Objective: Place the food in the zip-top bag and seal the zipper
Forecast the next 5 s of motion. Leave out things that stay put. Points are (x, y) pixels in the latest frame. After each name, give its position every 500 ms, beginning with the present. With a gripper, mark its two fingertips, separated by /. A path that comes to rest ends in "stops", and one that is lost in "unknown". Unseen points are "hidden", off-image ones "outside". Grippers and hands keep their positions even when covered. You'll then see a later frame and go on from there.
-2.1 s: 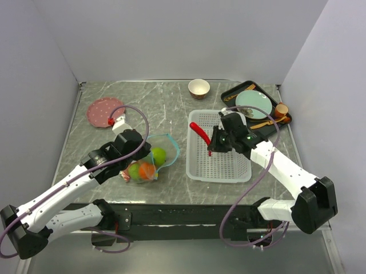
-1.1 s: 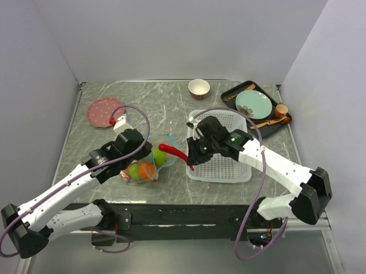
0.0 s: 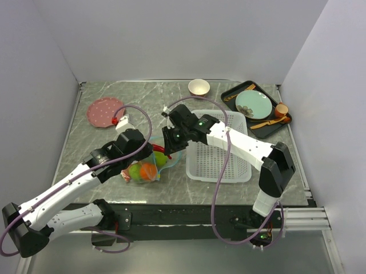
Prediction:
red chili pepper: (154, 148) (144, 149) (140, 150) (139, 152) (138, 152) (138, 152) (138, 152) (141, 154) (142, 156) (140, 156) (139, 156)
orange fruit: (148, 171) (148, 171) (147, 171) (147, 171) (147, 171) (147, 171) (147, 171) (150, 171) (154, 170) stops
green apple: (159, 158) (159, 158) (159, 157) (159, 156) (158, 156) (158, 156) (157, 154) (158, 153) (159, 153) (159, 150) (160, 148)
small green lime: (136, 171) (136, 171) (136, 171) (136, 171) (136, 171) (136, 171) (136, 172) (139, 171) (143, 171) stops
robot's left gripper: (151, 146)/(152, 146) (150, 145)/(150, 145) (149, 145)/(150, 145) (149, 145)/(149, 144) (149, 145)/(149, 144) (148, 145)/(148, 145) (149, 146)/(150, 145) (161, 150)/(163, 150) (162, 151)/(170, 149) (147, 154)/(161, 147) (149, 175)/(159, 165)
robot's right gripper: (165, 154)/(168, 153) (155, 155)/(158, 154) (151, 152)/(161, 150) (171, 155)/(181, 153) (171, 163)/(180, 163) (171, 159)/(179, 159) (173, 154)/(173, 154) (166, 151)/(167, 151) (168, 149)/(169, 149) (169, 146)/(169, 146) (170, 145)/(170, 145)

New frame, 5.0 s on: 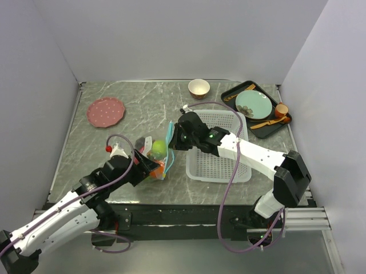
robot's left gripper: (148, 174)/(158, 164) (156, 179)/(161, 169) (161, 176)/(164, 167) (163, 183)/(167, 173) (164, 180)/(166, 170) (163, 175)/(164, 169) (161, 174)/(161, 171) (160, 172)/(160, 172) (159, 170)/(159, 170) stops
robot's right gripper: (170, 146)/(170, 146) (170, 145)/(171, 145) (170, 145)/(171, 145) (171, 145)/(171, 145) (171, 144)/(171, 144) (171, 145)/(171, 145) (171, 145)/(171, 145) (170, 146)/(175, 146) (182, 156)/(188, 157) (164, 178)/(169, 178) (160, 174)/(164, 174)

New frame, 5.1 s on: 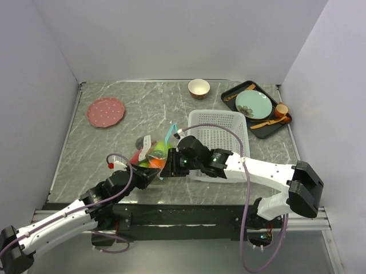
robot's left gripper: (159, 169)/(159, 169) (158, 168)/(159, 168) (158, 168)/(158, 168) (159, 168)/(159, 168) (159, 168)/(159, 168) (159, 173)/(160, 164) (161, 171)/(162, 166) (162, 168)/(162, 168) (163, 168)/(163, 168) (166, 169)/(166, 169) (168, 171)/(168, 171)
robot's right gripper: (161, 175)/(165, 175) (161, 175)/(165, 175) (161, 175)/(164, 175) (162, 174)/(163, 174) (164, 168)/(165, 168) (166, 168)/(166, 168) (166, 167)/(166, 168) (165, 167)/(166, 168) (167, 166)/(168, 166) (169, 165)/(170, 165) (170, 163)/(171, 163)

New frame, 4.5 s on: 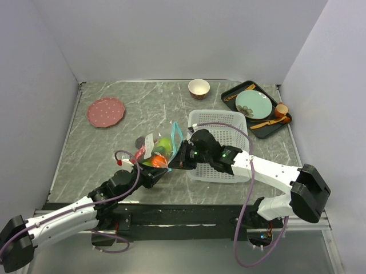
robot's right gripper: (169, 165)/(170, 165) (170, 163)/(171, 164) (171, 166)/(175, 167) (171, 169)/(176, 171) (171, 170)/(174, 171) (172, 171)/(173, 171) (173, 169)/(174, 170) (173, 165)/(174, 166) stops

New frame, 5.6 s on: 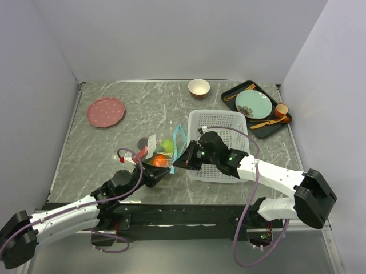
robot's left gripper: (169, 168)/(169, 168) (167, 170)/(167, 170) (164, 172)/(164, 172) (163, 173)/(163, 173) (162, 174)/(162, 174) (159, 175)/(159, 175) (157, 177)/(157, 177) (156, 178)/(156, 178) (154, 178)/(154, 178) (154, 178)/(154, 178) (154, 185)/(160, 175)
robot's right gripper: (174, 163)/(175, 164) (176, 159)/(177, 159) (177, 158)/(177, 158) (179, 154)/(180, 155) (180, 152)/(180, 152) (181, 149)/(181, 150) (182, 144)/(183, 144) (186, 139)/(186, 139) (187, 133)/(187, 133) (185, 132)/(185, 133) (179, 115)/(185, 119)

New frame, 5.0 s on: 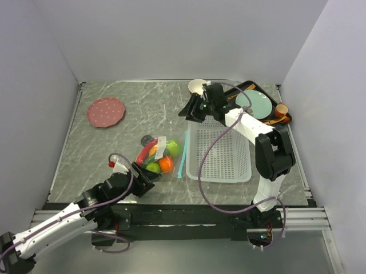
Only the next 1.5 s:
robot's left gripper: (153, 184)/(160, 174) (141, 168)/(152, 158) (148, 147)/(168, 143) (164, 145)/(183, 145)
robot's right gripper: (179, 114)/(186, 118) (192, 115)/(207, 120) (210, 126)/(228, 130) (230, 133)/(248, 139)

